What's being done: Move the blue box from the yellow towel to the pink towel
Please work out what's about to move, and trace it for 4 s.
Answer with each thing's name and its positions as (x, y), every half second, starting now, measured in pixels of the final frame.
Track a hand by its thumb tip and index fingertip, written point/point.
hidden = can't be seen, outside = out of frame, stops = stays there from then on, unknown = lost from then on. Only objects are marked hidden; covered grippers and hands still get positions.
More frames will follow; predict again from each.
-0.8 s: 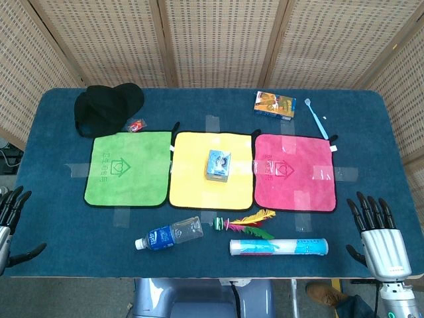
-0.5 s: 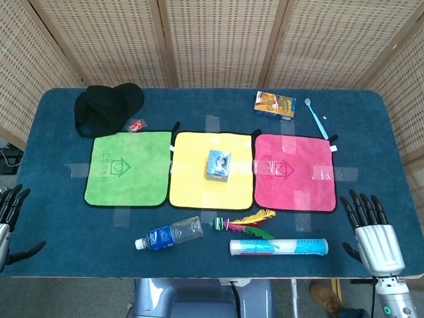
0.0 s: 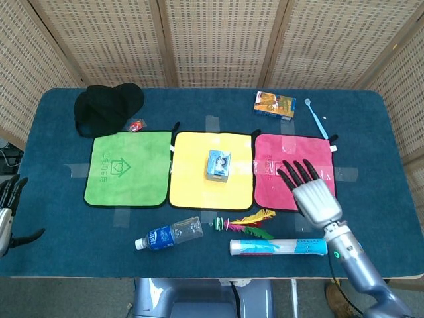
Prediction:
small blue box: (218, 166) (218, 166) (218, 166) (223, 165) (248, 163) (278, 162) (289, 163) (292, 163) hidden
right robot hand: (293, 201)/(278, 170) (220, 181)/(205, 166) (202, 180)/(187, 166) (211, 181)/(200, 171) (237, 179)/(228, 167) (265, 177)/(258, 162) (277, 180)/(270, 165) (278, 183)/(267, 166) (278, 186)/(262, 164)

